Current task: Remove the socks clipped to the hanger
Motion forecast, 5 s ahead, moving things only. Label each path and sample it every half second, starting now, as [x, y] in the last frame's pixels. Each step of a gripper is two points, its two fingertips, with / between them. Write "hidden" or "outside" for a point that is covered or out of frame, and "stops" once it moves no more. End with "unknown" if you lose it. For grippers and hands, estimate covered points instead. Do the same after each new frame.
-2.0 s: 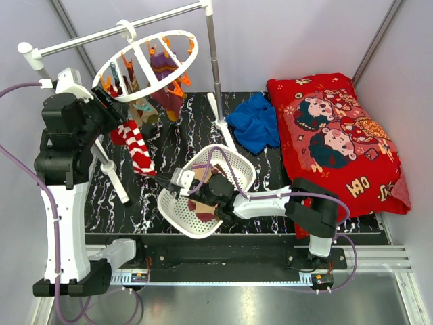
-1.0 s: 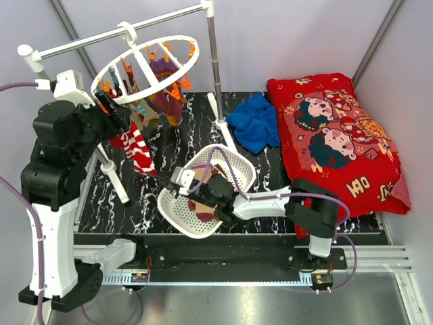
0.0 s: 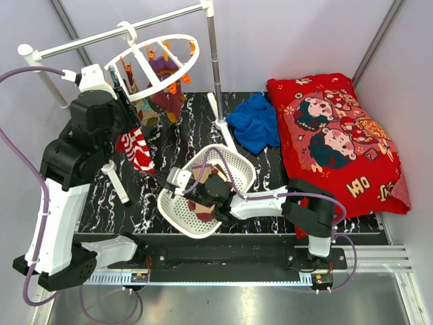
red and white striped sock: [139, 148] [137, 148] [135, 148] [134, 148] [174, 186] [211, 177] stops
red and white striped Santa sock: [127, 137] [126, 138] [126, 138] [126, 139] [128, 140] [135, 142] [136, 144] [139, 143] [138, 140] [142, 143] [139, 138]
red sock: [120, 135] hidden hidden hidden hidden [124, 138] [124, 141] [128, 141] [129, 142] [127, 140] [122, 133]
tan sock with olive and orange stripes: [147, 110] [149, 109] [150, 109] [148, 114] [151, 113] [145, 119] [146, 124] [146, 125] [145, 125] [144, 122] [149, 114]
tan sock with olive and orange stripes: [138, 112] [138, 113] [138, 114] [137, 118] [138, 118] [137, 120] [138, 125] hidden hidden hidden [137, 116]
robot's left gripper: [119, 113]/[133, 109] [112, 115]/[128, 110] [112, 111]/[125, 106] [118, 108]/[119, 107] [124, 104]/[126, 104] [129, 104]/[138, 102] [134, 102]/[147, 100] [141, 99]/[156, 98] [146, 99]/[162, 99] [128, 112]/[148, 109] [101, 124]/[122, 115]
robot's right gripper: [147, 171]/[147, 171] [147, 165]/[147, 165] [145, 169]/[145, 169] [145, 169]/[145, 169] [174, 173]/[174, 173] [195, 182]/[206, 176] [164, 174]/[185, 157] [133, 161]/[151, 141] [136, 148]/[139, 144] [145, 146]/[145, 146] [152, 147]/[152, 147]

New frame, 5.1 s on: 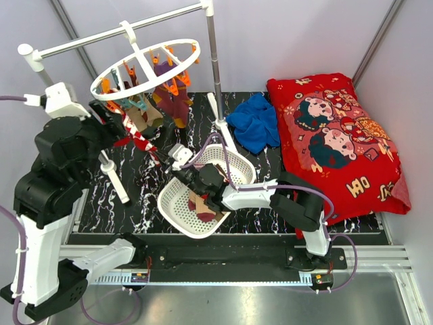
red and white striped Santa sock: [139, 137] [142, 139] [144, 141] [143, 145] [158, 157] [195, 180] [198, 188] [193, 182] [191, 185] [189, 209] [202, 217]
red sock: [122, 132] [120, 135] [119, 137] [123, 135] [124, 136] [125, 138] [128, 140] stops
tan sock with olive and orange stripes: [150, 113] [145, 116] [142, 118] [146, 117] [144, 118] [138, 122] [141, 125] [138, 127] [137, 130] stops
tan sock with olive and orange stripes: [137, 116] [134, 120] [132, 122] [135, 119] [134, 120] [132, 124] [135, 127] hidden [128, 141] hidden [128, 140]
robot's left gripper: [99, 123]/[119, 115] [92, 121]/[110, 112] [101, 115]/[119, 105] [109, 109]/[115, 105] [119, 103]/[122, 101] [124, 101]/[127, 100] [125, 101]/[128, 100] [132, 98]/[134, 98] [135, 97]/[138, 96] stops
robot's right gripper: [152, 148]/[152, 148] [155, 148]/[155, 148] [157, 150]/[157, 150] [153, 156]/[153, 156] [174, 165]/[174, 165] [200, 176]/[201, 175] [205, 186]/[217, 186] [191, 172]/[212, 166] [192, 171]/[212, 163] [195, 203]/[214, 192] [191, 198]/[209, 184]

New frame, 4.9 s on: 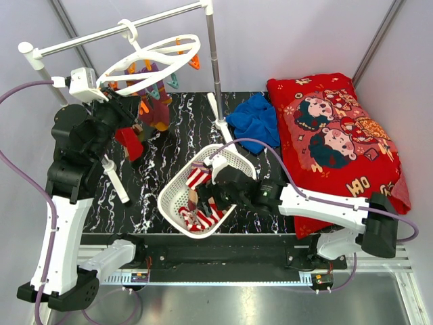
red sock: [130, 141] [131, 141] [134, 139] [134, 139] [145, 143] [151, 132] [147, 138] [150, 140] [154, 152] [192, 186] [198, 197]
red sock: [124, 135] [125, 136] [127, 135] [128, 137] [135, 138] [126, 139] [132, 138] [129, 139] [129, 136] [134, 136] [139, 138]
tan sock with olive and orange stripes: [136, 130] [135, 132] [132, 141] [132, 141] [133, 142] [130, 139] [136, 141] [132, 141] [132, 139] [134, 141] [135, 147]
robot's left gripper: [135, 97]/[138, 96] [139, 97]/[143, 96] [150, 96]/[155, 95] [148, 96]/[156, 95] [134, 112]/[151, 108] [111, 114]/[128, 107] [108, 118]/[124, 109] [117, 114]/[129, 107] [123, 106]/[125, 105] [134, 103]/[136, 102] [138, 100]/[146, 98]
robot's right gripper: [198, 206]/[216, 193] [153, 162]/[171, 147] [133, 159]/[148, 143] [133, 141]/[135, 140] [148, 145]/[148, 145] [154, 138]/[154, 138] [152, 146]/[152, 146] [153, 147]/[153, 147] [157, 152]/[157, 152] [193, 176]/[198, 173] [194, 177]/[216, 168]

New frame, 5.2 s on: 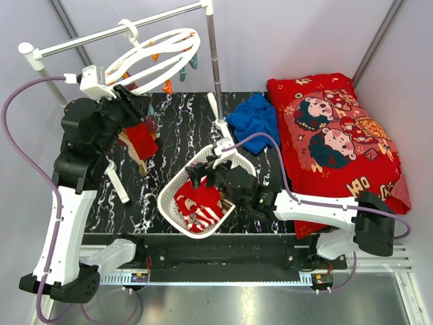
red sock: [141, 139] [139, 137] [142, 136] [144, 137] [153, 129] [152, 136] [152, 140] [160, 151] [172, 166] [197, 193] [201, 199]
tan sock with olive and orange stripes: [136, 150] [135, 145] [135, 144] [136, 146] [133, 146] [135, 144] [136, 149] [136, 147] [136, 145] stops
robot's left gripper: [140, 99]/[149, 97] [146, 97]/[157, 95] [152, 97]/[163, 95] [145, 101]/[161, 99] [113, 112]/[131, 105] [110, 117]/[127, 109] [111, 115]/[124, 106] [122, 110]/[127, 106] [128, 104]/[131, 102] [132, 102]/[136, 100] [136, 101]/[139, 100]
robot's right gripper: [186, 168]/[207, 157] [144, 159]/[163, 140] [131, 154]/[148, 135] [144, 139]/[144, 139] [160, 135]/[160, 135] [157, 144]/[157, 144] [156, 148]/[156, 148] [157, 150]/[157, 150] [177, 164]/[178, 163] [198, 187]/[214, 180] [177, 172]/[196, 157]

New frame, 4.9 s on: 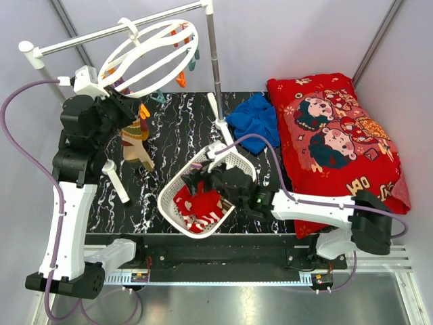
tan sock with olive and orange stripes: [139, 144] [142, 141] [142, 142] [147, 147] [151, 153] [149, 161] [148, 167] [148, 167] [148, 170] stops
tan sock with olive and orange stripes: [131, 143] [135, 145] [135, 145] [133, 146] [131, 146] [134, 145] [133, 146] [135, 146] stops
white round clip hanger: [148, 59] [149, 59] [149, 59] [147, 61] [145, 63] [145, 65] [145, 67] stops
robot's left gripper: [135, 101]/[138, 100] [142, 100]/[145, 99] [145, 99]/[148, 97] [137, 104]/[151, 100] [129, 117]/[148, 112] [120, 121]/[139, 115] [131, 116]/[144, 111] [136, 110]/[146, 109] [139, 110]/[145, 111] [143, 109]/[145, 113] [141, 109]/[141, 113]
robot's right gripper: [182, 175]/[201, 162] [153, 156]/[168, 138] [142, 147]/[147, 142] [154, 144]/[154, 144] [155, 158]/[155, 158] [151, 169]/[151, 169] [151, 175]/[151, 175] [152, 176]/[152, 176] [151, 180]/[151, 180] stops

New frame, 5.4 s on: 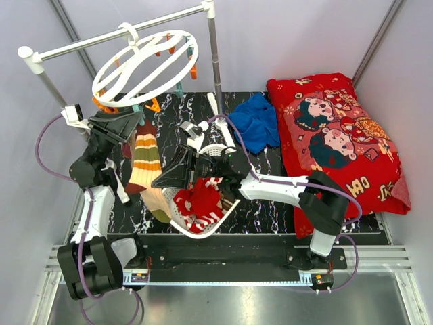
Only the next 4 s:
tan sock with olive and orange stripes: [147, 172] [152, 187] [168, 195] [195, 187] [203, 190] stops
tan sock with olive and orange stripes: [137, 149] [139, 152] [141, 152] [143, 150] [143, 149] [143, 153] [144, 152] [144, 151] [148, 153]
robot's left gripper: [141, 108]/[139, 111] [139, 107]/[138, 108] [138, 104]/[138, 105] [137, 103]/[138, 102] [137, 104]/[139, 103] [136, 104]/[139, 103] [137, 104]/[140, 103] [137, 101]/[141, 101] [134, 108]/[143, 107]
robot's right gripper: [151, 183]/[151, 183] [150, 183]/[150, 183] [165, 189]/[164, 189] [197, 179]/[198, 179] [212, 174]/[224, 173] [187, 157]/[203, 150] [149, 152]/[161, 139] [129, 144]/[135, 137] [143, 149]/[144, 149]

